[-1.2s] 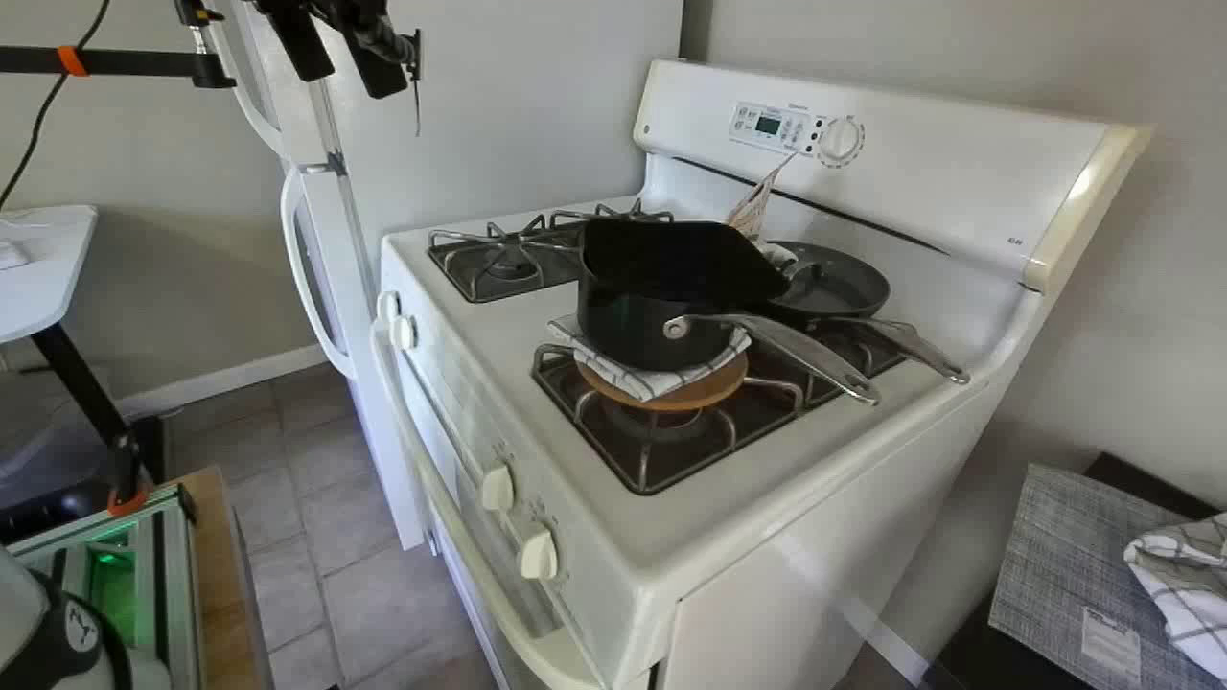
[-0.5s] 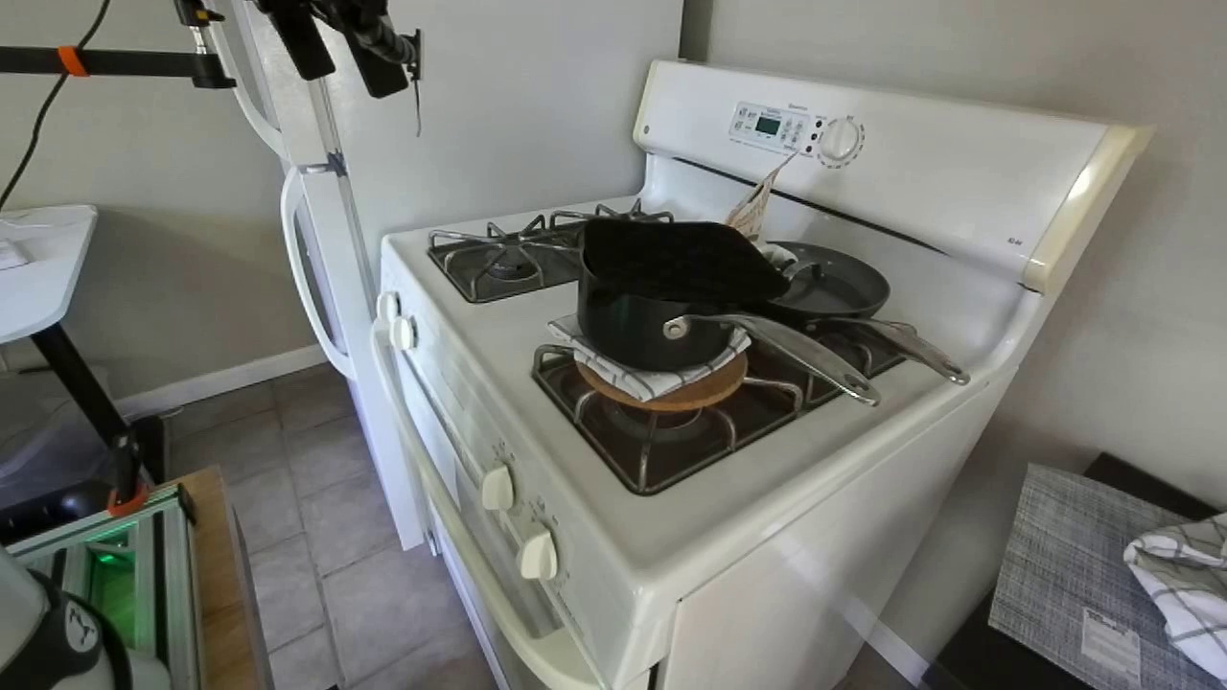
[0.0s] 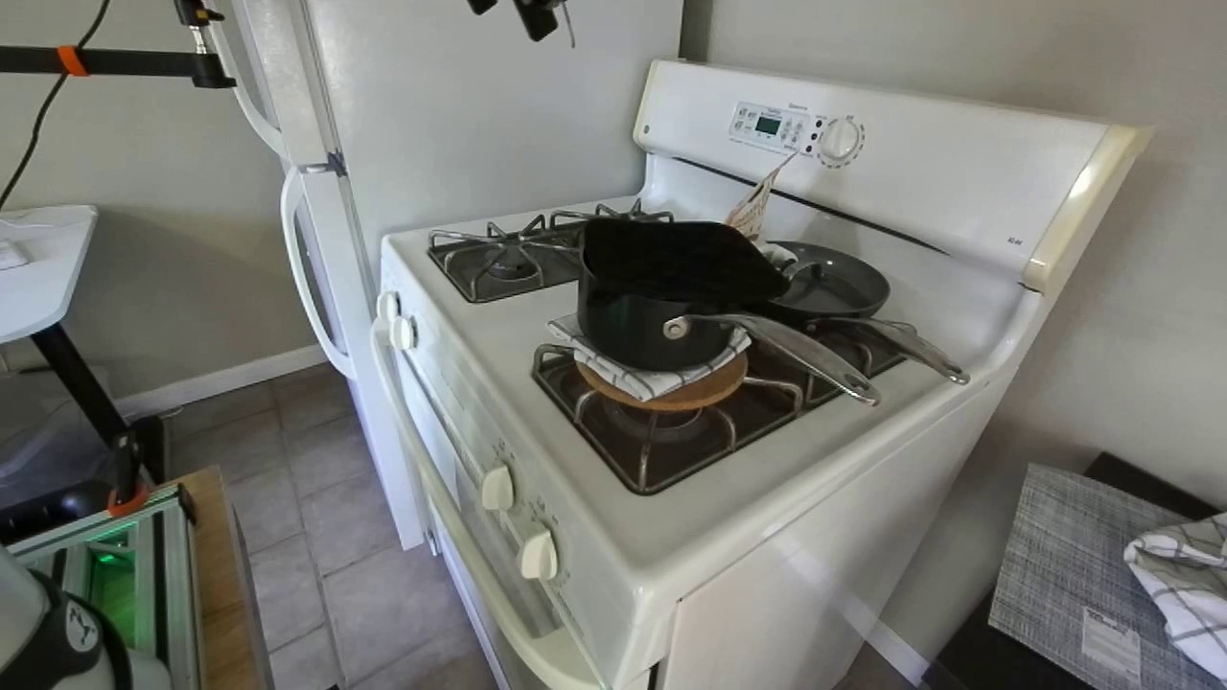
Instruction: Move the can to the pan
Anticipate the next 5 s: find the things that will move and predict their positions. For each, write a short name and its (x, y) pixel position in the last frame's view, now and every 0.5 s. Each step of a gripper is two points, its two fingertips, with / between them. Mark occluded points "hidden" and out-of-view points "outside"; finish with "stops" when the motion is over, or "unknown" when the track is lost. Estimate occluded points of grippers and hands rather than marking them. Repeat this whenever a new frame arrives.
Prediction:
gripper: (550, 38)/(495, 17) (653, 78)/(609, 53) (667, 81)/(625, 55) (675, 142)/(642, 113) (685, 174)/(658, 151) (690, 174)/(664, 152) (690, 223)/(666, 199) (694, 242)/(670, 219) (691, 253)/(667, 231) (687, 258)/(671, 244) (691, 233)/(675, 221)

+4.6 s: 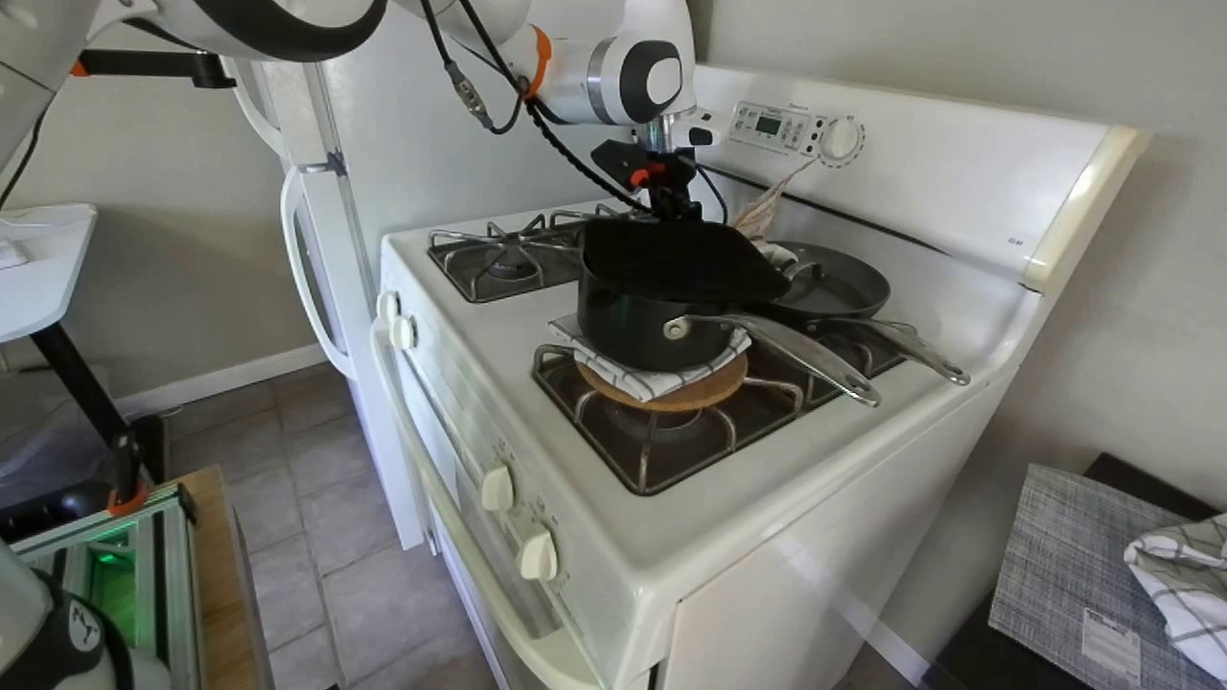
yellow and silver can: hidden hidden (677, 140) (713, 129) (753, 146) (794, 171) (834, 195) (853, 233) (841, 249) (835, 261) (830, 264)
gripper: (687, 257)/(671, 244) (693, 220)/(676, 208) (687, 161)/(664, 152) (721, 132)/(692, 122) (790, 169)/(755, 152) (820, 169)/(784, 150) (857, 214)/(811, 197) (894, 246)/(844, 231) (864, 265)/(821, 247) (866, 278)/(825, 258) (852, 278)/(812, 259)

